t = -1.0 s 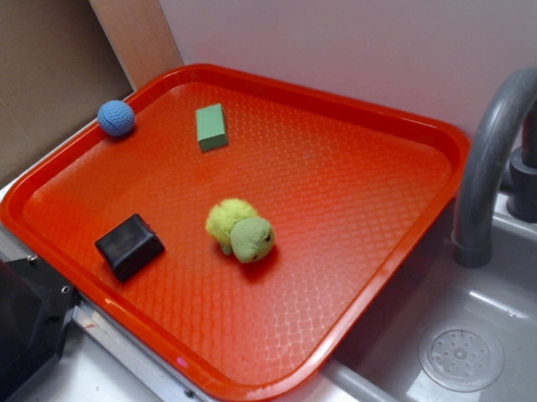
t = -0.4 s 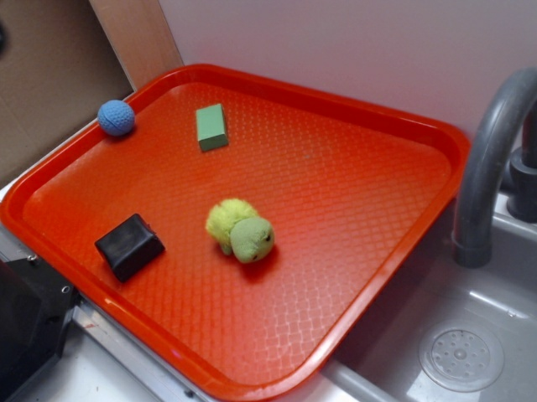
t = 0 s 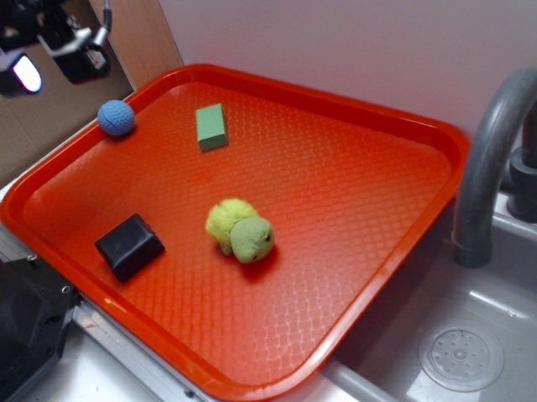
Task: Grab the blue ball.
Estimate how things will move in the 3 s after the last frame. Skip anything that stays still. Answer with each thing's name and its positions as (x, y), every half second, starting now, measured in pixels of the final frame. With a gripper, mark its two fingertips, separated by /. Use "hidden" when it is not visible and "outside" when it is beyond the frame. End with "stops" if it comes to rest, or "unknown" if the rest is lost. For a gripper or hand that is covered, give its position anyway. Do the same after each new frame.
robot's right gripper: (31, 87)/(84, 75) (60, 116)/(110, 103) (60, 117)/(110, 103) (70, 127)/(117, 114) (81, 122)/(127, 110) (98, 113)/(142, 100) (104, 116)/(135, 108)

